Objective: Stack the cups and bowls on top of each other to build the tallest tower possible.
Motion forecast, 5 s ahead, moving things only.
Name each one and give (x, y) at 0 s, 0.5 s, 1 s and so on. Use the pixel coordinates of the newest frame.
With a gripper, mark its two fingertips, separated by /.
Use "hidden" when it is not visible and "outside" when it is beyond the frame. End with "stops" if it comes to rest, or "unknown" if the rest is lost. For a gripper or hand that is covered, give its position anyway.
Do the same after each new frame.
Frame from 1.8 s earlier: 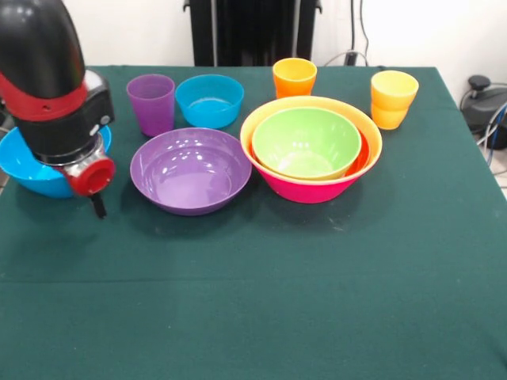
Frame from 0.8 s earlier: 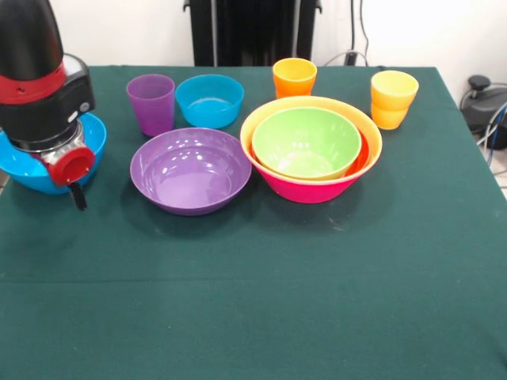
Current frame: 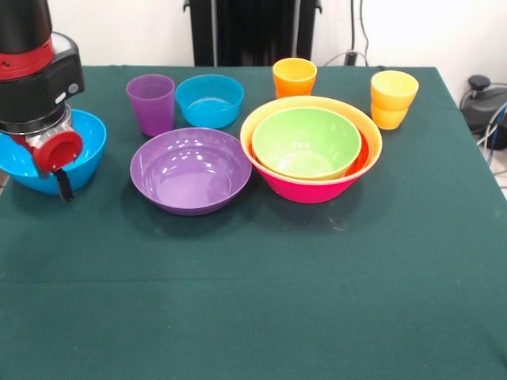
gripper: (65, 198)/(48, 182) (68, 195)/(51, 179) (68, 195)/(50, 179) (63, 193)/(46, 176) (58, 175)/(40, 158) (59, 174)/(42, 157) (71, 178)/(55, 162) (83, 170)/(68, 156) (82, 158)/(68, 144) (87, 161)/(73, 148) (96, 171)/(81, 158)

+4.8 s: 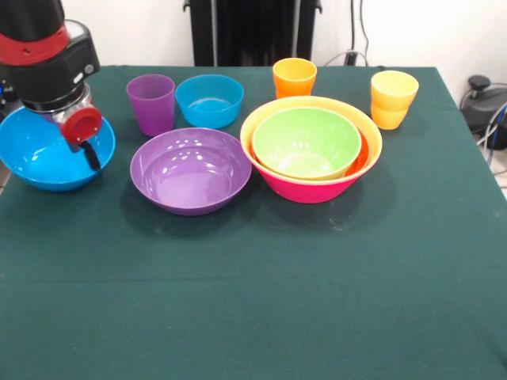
gripper: (92, 167)/(78, 154) (98, 174)/(83, 161) (97, 175)/(82, 162) (80, 147)/(64, 133) (63, 131)/(47, 116) (64, 131)/(47, 117) (80, 146)/(62, 132) (93, 158)/(75, 144) (92, 158)/(73, 143) (87, 160)/(70, 145) (103, 176)/(85, 163)

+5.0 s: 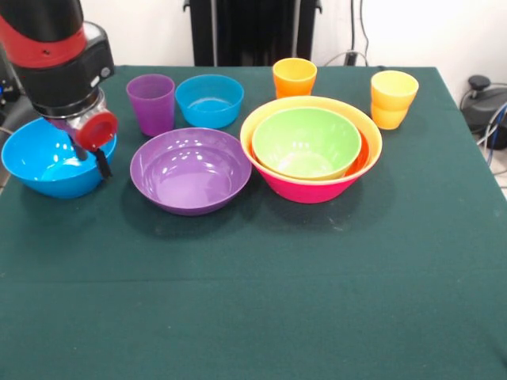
large opaque blue bowl: (59, 154) (61, 154) (67, 154) (67, 154) (66, 155) (60, 151) (48, 143) (48, 137) (52, 125) (44, 109) (37, 107)
gripper: (103, 176)/(85, 163) (118, 187)/(101, 173) (107, 186)/(104, 183) (98, 184)/(96, 183) (99, 184)/(97, 183) (91, 164)/(91, 164) (82, 155)/(82, 155) (82, 152)/(82, 152) (90, 136)/(90, 136) (83, 118)/(83, 118) (75, 118)/(75, 118)

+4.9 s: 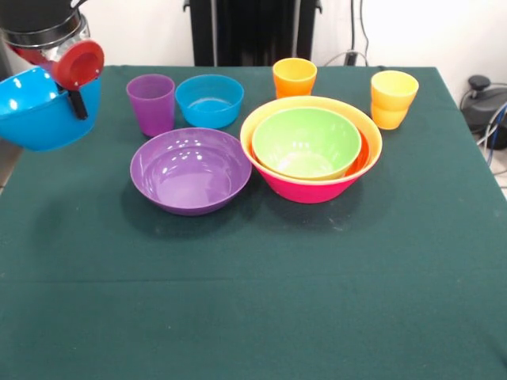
large opaque blue bowl: (39, 107) (32, 102) (38, 90) (61, 77) (95, 70) (140, 61) (201, 63) (235, 72) (251, 82) (248, 82) (260, 69)
gripper: (77, 117)/(77, 117) (72, 110)/(72, 110) (79, 99)/(79, 99) (108, 83)/(108, 83) (147, 79)/(147, 79) (204, 65)/(204, 65) (267, 63)/(267, 63) (306, 72)/(306, 72) (313, 80)/(313, 80) (305, 83)/(305, 83) (313, 69)/(313, 69)

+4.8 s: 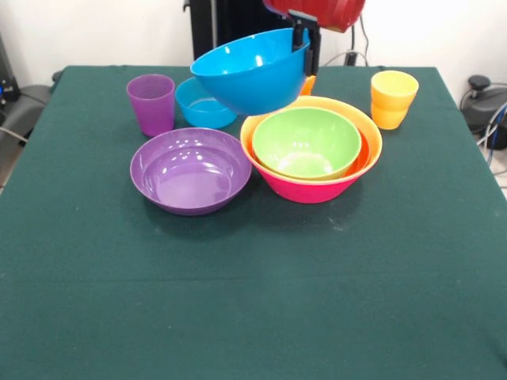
large opaque blue bowl: (251, 72) (273, 65) (312, 64) (288, 105) (273, 129) (275, 116) (275, 103) (274, 104) (283, 105) (319, 104) (322, 104)
gripper: (305, 75)/(305, 75) (335, 65)/(335, 65) (365, 67)/(365, 67) (342, 110)/(342, 110) (316, 140)/(316, 140) (323, 117)/(323, 117) (322, 104)/(322, 104) (321, 107)/(321, 107) (329, 108)/(329, 108) (371, 104)/(371, 104) (375, 104)/(375, 104)

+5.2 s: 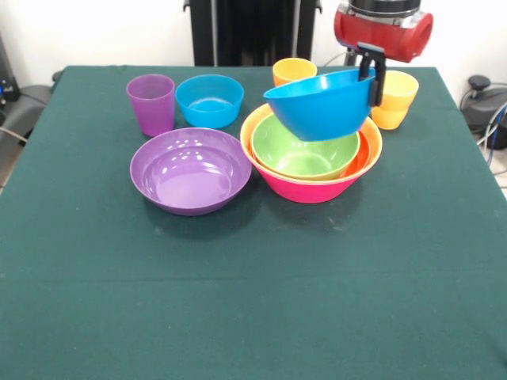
large opaque blue bowl: (320, 104) (297, 104) (298, 116) (309, 139) stops
gripper: (367, 105)/(367, 105) (338, 107)/(338, 107) (337, 110)/(337, 110) (355, 117)/(330, 106) (351, 114)/(326, 104) (333, 122)/(308, 111) (296, 138)/(274, 124) (263, 138)/(243, 123) (285, 85)/(261, 72) (245, 115)/(224, 103) (209, 143)/(190, 129)

